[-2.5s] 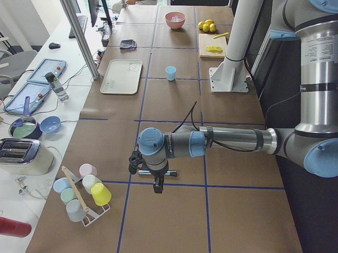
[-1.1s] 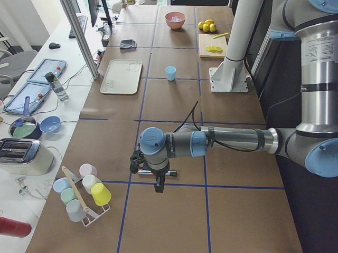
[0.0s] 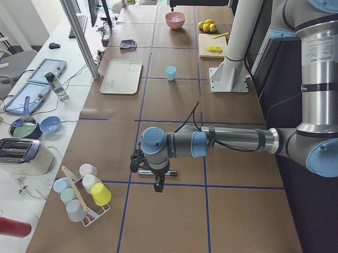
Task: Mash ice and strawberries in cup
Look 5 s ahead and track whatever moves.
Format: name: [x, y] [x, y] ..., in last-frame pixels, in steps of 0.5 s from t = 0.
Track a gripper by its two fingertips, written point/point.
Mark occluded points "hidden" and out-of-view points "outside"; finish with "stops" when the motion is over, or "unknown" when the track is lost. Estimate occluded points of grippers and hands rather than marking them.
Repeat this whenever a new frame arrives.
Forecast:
clear ice cube: [175, 20] [175, 20] [175, 20] [175, 20] [175, 20] [175, 20] [175, 20] [175, 20] [174, 18] [173, 22] [171, 42]
robot's right gripper: [174, 13]/[176, 8] [175, 18]/[179, 14] [176, 20]/[179, 16] [177, 21]/[180, 17] [177, 21]/[180, 17] [177, 22]/[180, 18] [177, 23]/[180, 19] [178, 22]/[179, 21] [176, 19]/[177, 18] [173, 19]/[174, 18] [170, 37]/[171, 37]

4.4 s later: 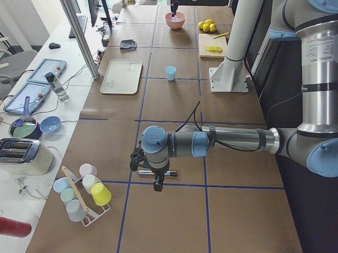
clear ice cube: [173, 17] [171, 37] [170, 57] [169, 65] hidden hidden hidden hidden hidden hidden hidden
robot's right gripper: [174, 18]/[175, 17] [170, 30]/[171, 30] [169, 58]/[171, 57] [168, 66]/[170, 65] [167, 68]/[172, 67] [163, 55]/[170, 53] [164, 29]/[168, 27] [170, 16]/[171, 13] [173, 15]/[173, 11] [173, 17]/[173, 13] [175, 20]/[174, 16]

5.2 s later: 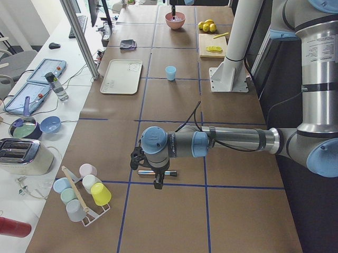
clear ice cube: [173, 20] [173, 20] [173, 20] [173, 20] [170, 22] [167, 24] [169, 41] [172, 59] [172, 66] stops
robot's right gripper: [175, 20]/[174, 17] [175, 21]/[175, 18] [174, 21]/[174, 19] [174, 21]/[174, 20] [173, 18]/[172, 17] [168, 24]/[168, 23] [169, 48]/[170, 48] [173, 65]/[174, 65] [172, 67]/[173, 66] [170, 67]/[172, 66] [169, 63]/[173, 61]

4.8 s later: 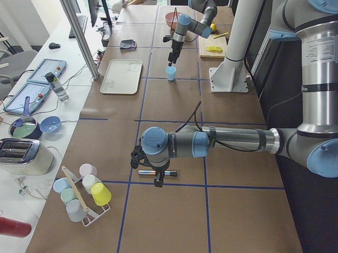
robot's right gripper: [169, 67]/[173, 65] [168, 53]/[172, 50] [168, 32]/[170, 29] [169, 17]/[172, 13] [174, 15]/[177, 12] [175, 17]/[177, 13] [174, 18]/[177, 15] [174, 20]/[177, 16] [175, 20]/[177, 17] [177, 20]/[178, 18] [176, 17]/[176, 16]

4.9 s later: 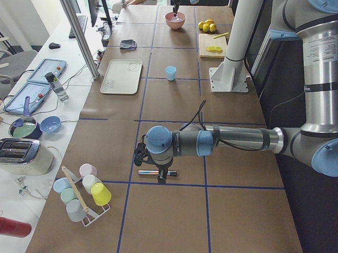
clear ice cube: [175, 17] [173, 31] [170, 44] [168, 58] hidden hidden hidden hidden hidden hidden hidden
robot's left gripper: [164, 178]/[167, 159] [164, 178]/[167, 159] [164, 178]/[167, 159] [164, 178]/[167, 159] [164, 178]/[167, 158] [164, 178]/[167, 158] [163, 174]/[166, 155] [166, 150]/[169, 133] [169, 142]/[172, 128] [174, 139]/[175, 127] [172, 140]/[173, 128]
robot's right gripper: [176, 17]/[177, 16] [169, 16]/[171, 15] [164, 33]/[166, 33] [165, 57]/[168, 57] [168, 66]/[170, 66] [167, 67]/[171, 66] [162, 60]/[169, 59] [159, 39]/[165, 36] [161, 29]/[165, 26] stops

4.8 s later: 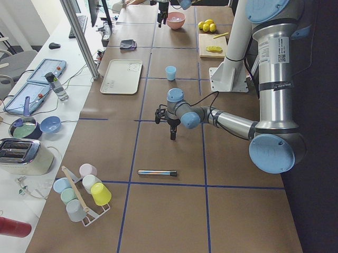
small red strawberry: [173, 138] [173, 138] [173, 138] [173, 116] [173, 94] [172, 72] [171, 65] hidden hidden hidden hidden
robot's left gripper: [173, 139]/[174, 127] [173, 141]/[173, 129] [172, 140]/[173, 129] [172, 136]/[173, 132] [171, 112]/[171, 108] [172, 73]/[171, 69] [170, 65]/[170, 61] [170, 65]/[169, 61] [170, 66]/[170, 59] [169, 68]/[168, 59] [163, 92]/[165, 83]
robot's right gripper: [161, 28]/[165, 25] [161, 28]/[165, 25] [161, 28]/[165, 25] [160, 28]/[165, 25] [160, 28]/[165, 25] [160, 27]/[165, 25] [160, 27]/[165, 24] [160, 26]/[165, 24] [160, 26]/[165, 24] [160, 24]/[164, 21] [161, 17]/[164, 14]

